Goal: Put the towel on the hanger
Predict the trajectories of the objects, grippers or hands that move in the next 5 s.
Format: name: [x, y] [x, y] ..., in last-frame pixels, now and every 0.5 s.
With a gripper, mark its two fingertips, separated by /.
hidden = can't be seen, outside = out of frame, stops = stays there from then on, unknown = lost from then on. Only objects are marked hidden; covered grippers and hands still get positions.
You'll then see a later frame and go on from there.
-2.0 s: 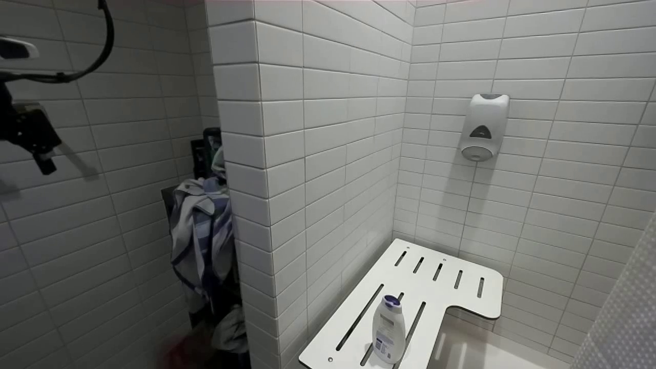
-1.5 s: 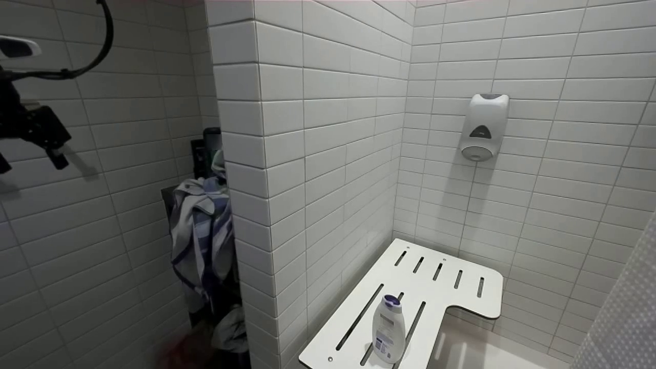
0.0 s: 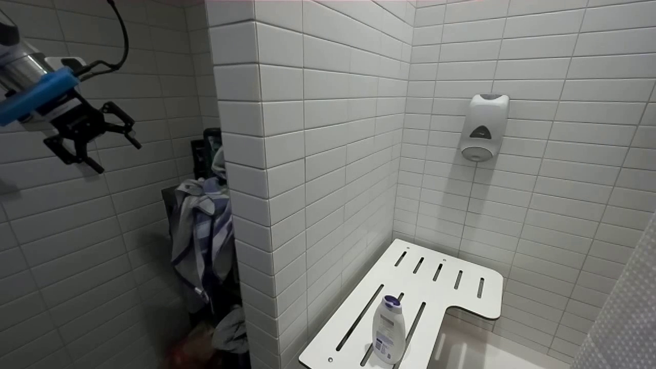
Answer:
black two-finger robot gripper: [139, 147]/[101, 171] [159, 139]/[129, 166] [182, 148]/[155, 173] [197, 157]/[169, 181] [207, 161]/[180, 183] [219, 154]/[194, 178] [221, 153]/[196, 177] [224, 153]/[201, 176] [233, 157]/[212, 178] [233, 165]/[216, 181] [226, 173]/[217, 181]

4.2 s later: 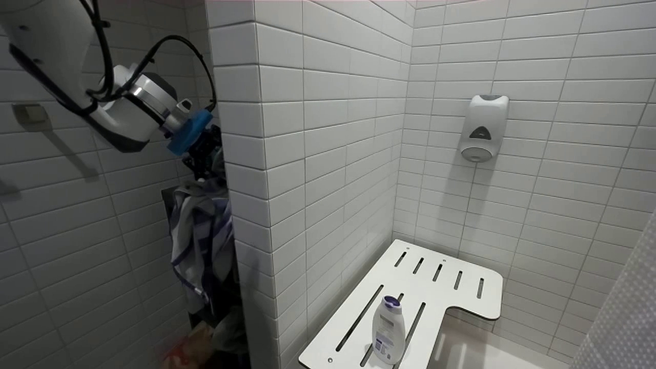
purple and green patterned towel: [207, 232] [207, 233] [207, 234] [204, 230] [191, 222] [176, 212] [157, 201] [110, 187] [76, 179] [59, 180] [47, 186]
black two-finger robot gripper: [236, 160]/[215, 180] [231, 168]/[217, 181] [222, 175]/[216, 180] [212, 164]/[208, 166] [183, 139]/[178, 141] [149, 111]/[144, 113] [111, 84]/[106, 86] [52, 56]/[47, 58] [17, 42]/[12, 44] [10, 41]/[5, 43] outside

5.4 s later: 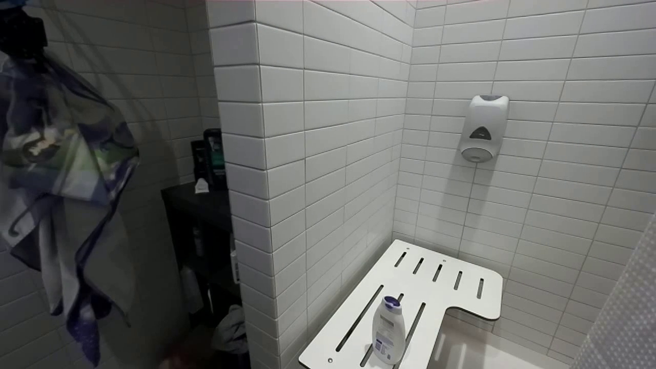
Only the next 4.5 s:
purple and green patterned towel: [65, 184] [80, 186] [78, 201] [74, 229] [75, 232] stops
black two-finger robot gripper: [40, 66]/[35, 68] [72, 85]/[67, 87] [78, 90]/[73, 92] [94, 80]/[74, 92] [103, 90]/[70, 104] [111, 103]/[66, 117] [117, 113]/[61, 128] stops

